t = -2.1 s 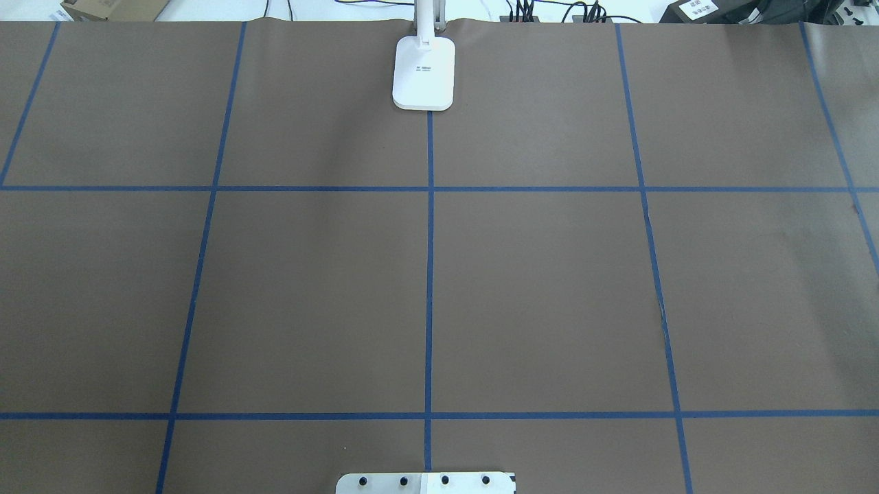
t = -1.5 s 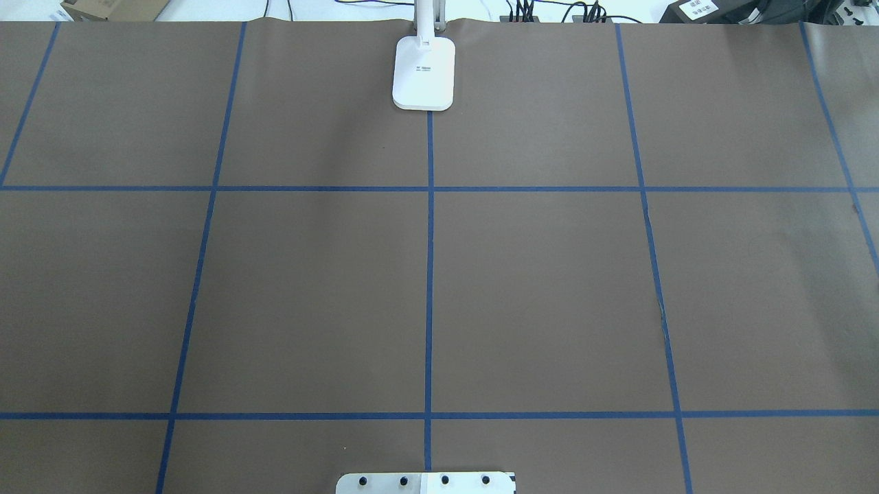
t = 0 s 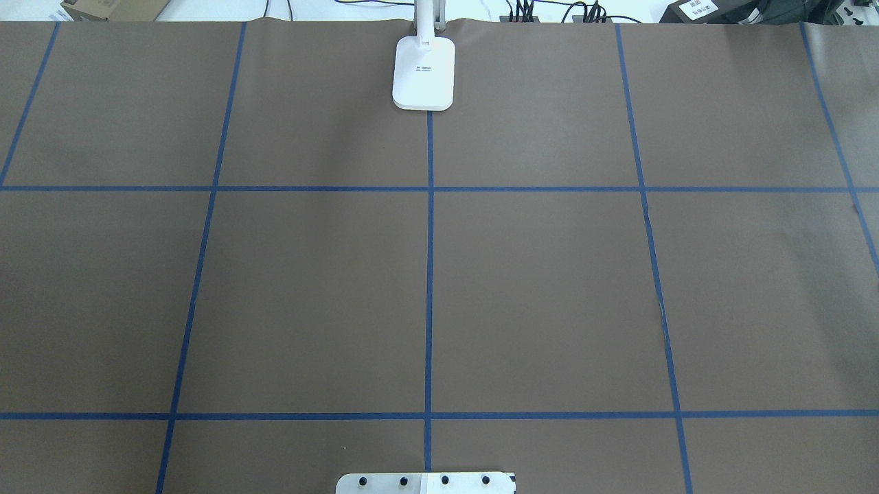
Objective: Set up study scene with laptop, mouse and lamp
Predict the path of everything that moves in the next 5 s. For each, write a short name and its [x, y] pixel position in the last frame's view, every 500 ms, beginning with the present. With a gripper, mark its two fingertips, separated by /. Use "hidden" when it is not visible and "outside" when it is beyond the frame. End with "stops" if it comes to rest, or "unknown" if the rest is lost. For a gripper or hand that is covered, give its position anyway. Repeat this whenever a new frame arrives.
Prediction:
grey open laptop: hidden hidden hidden hidden [44, 122] [141, 99] [226, 118] [289, 146] [318, 165] [338, 171] [356, 176]
robot's left gripper: outside outside outside outside outside outside [159, 26]/[160, 23] [239, 60]/[239, 58] [289, 82]/[289, 80] [323, 83]/[323, 81] [344, 100]/[344, 98]

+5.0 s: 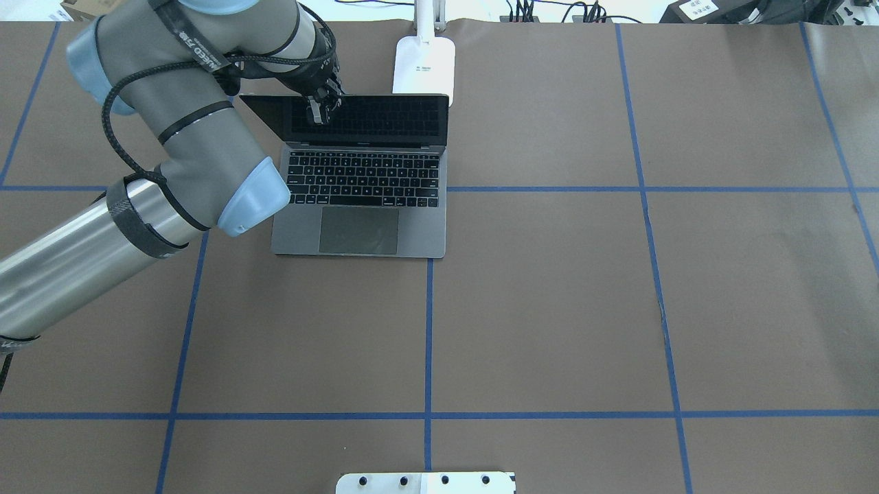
robot's left gripper: [343, 100]/[344, 98] [350, 110]/[350, 108] [349, 112]/[349, 110] [346, 128]/[347, 93] [320, 131]/[330, 70] [201, 170]/[238, 118] [57, 187]/[111, 154] outside outside outside outside

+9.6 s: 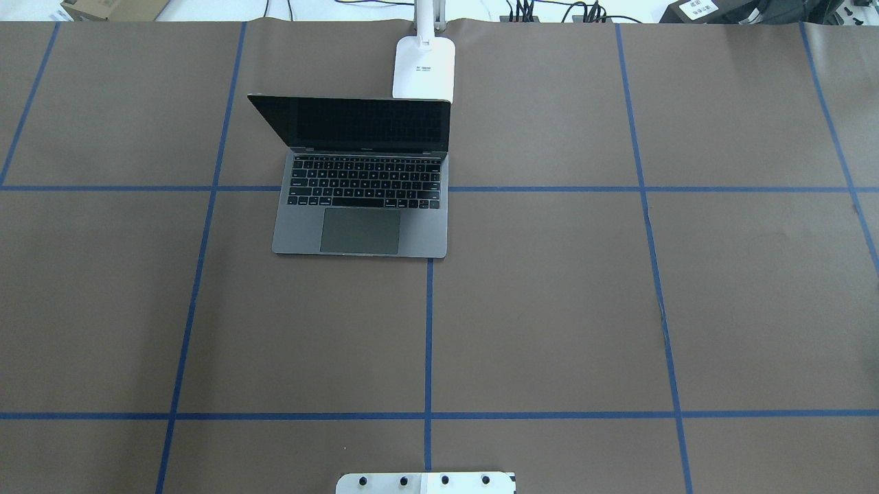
black mouse pad: hidden hidden hidden hidden hidden [863, 369] [803, 301] [697, 256] [627, 240] [585, 231] [556, 215]
robot's right gripper: outside outside outside outside outside outside [847, 271]/[847, 271] [723, 222]/[724, 222] [637, 208]/[637, 208] [582, 194]/[582, 194] [551, 180]/[551, 180]

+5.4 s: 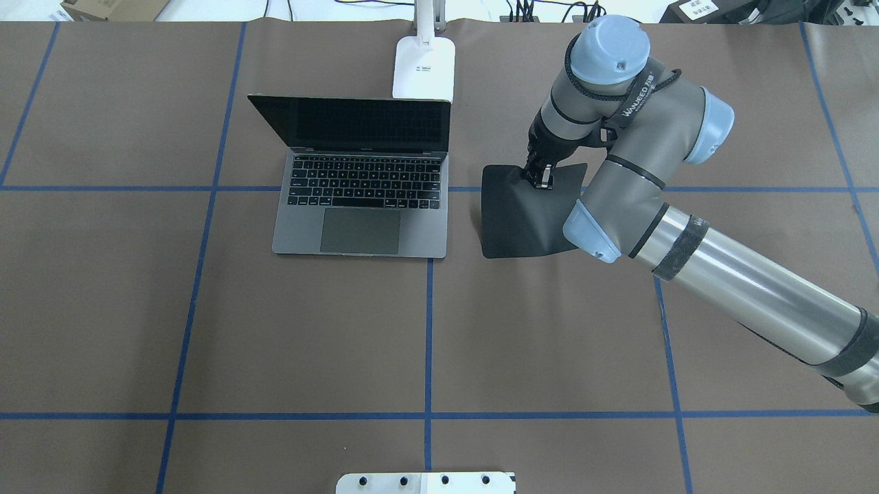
black mouse pad: [534, 211] [517, 215] [523, 235] stops
robot's right gripper: [530, 175]/[530, 175] [508, 180]/[508, 180] [511, 173]/[509, 190] [517, 150]/[526, 195] [565, 153]/[603, 185] [665, 142]/[717, 154] [806, 163]/[861, 158] [857, 191]/outside [878, 211]/outside stops

